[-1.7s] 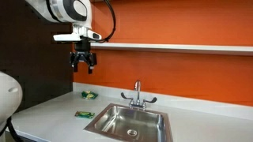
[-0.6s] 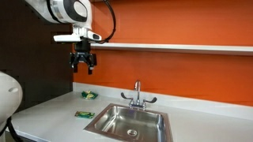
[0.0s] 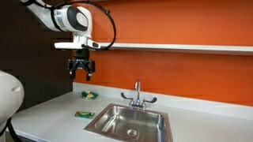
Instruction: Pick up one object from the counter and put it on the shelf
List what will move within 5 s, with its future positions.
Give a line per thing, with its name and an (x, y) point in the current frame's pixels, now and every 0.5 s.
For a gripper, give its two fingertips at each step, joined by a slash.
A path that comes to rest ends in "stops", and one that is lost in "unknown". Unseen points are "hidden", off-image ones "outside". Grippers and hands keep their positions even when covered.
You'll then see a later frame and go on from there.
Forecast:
gripper: (89, 81)/(74, 79) (90, 85)/(76, 84) (90, 94)/(77, 92) (89, 100)/(75, 98) (88, 105)/(75, 104) (89, 108)/(75, 106) (89, 108)/(76, 107) (91, 109)/(78, 108) (91, 110)/(79, 109) stops

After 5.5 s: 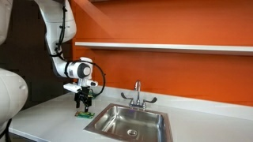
gripper: (87, 112)/(78, 108) (84, 112)/(79, 107) (84, 113)/(81, 108) (84, 116)/(83, 109) (84, 117)/(84, 110) (84, 118)/(85, 111) (86, 118)/(86, 111) (87, 118)/(87, 112) (88, 117)/(88, 114) stops

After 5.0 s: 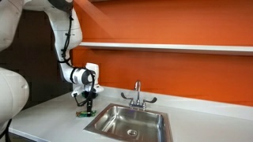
green wrapped snack bar: (86, 114) (87, 110) (85, 108) (83, 107) (83, 106) (80, 104) (77, 96) (74, 89) (72, 79) (74, 66) (77, 54)
gripper: (89, 116)/(89, 113) (91, 112)/(90, 110) (89, 110)/(88, 107) (88, 109)/(86, 107) (88, 107)/(85, 106) (86, 105)/(82, 104) (84, 102)/(79, 101) (81, 92)/(76, 91) (79, 79)/(74, 80) (81, 65)/(76, 66) (85, 53)/(81, 54)

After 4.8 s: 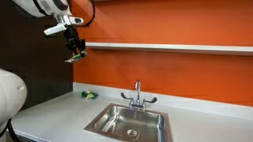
green wrapped snack bar: (76, 58) (79, 48) (82, 39) (89, 34) (98, 35) (105, 38) (108, 40) (110, 39) (111, 39) (110, 41) (110, 41)
gripper: (84, 57)/(79, 58) (86, 47)/(81, 48) (87, 38)/(82, 39) (95, 32)/(90, 34) (104, 34)/(99, 35) (110, 37)/(106, 39) (113, 39)/(109, 40) (114, 38)/(110, 40) (115, 39)/(111, 40) (117, 36)/(108, 39) (117, 35)/(108, 39)

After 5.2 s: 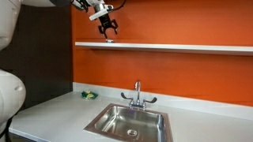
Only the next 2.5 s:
gripper: (117, 34)/(107, 38) (115, 31)/(105, 35) (108, 36)/(97, 40) (98, 49)/(87, 52) (93, 66)/(82, 68) (94, 83)/(83, 83)

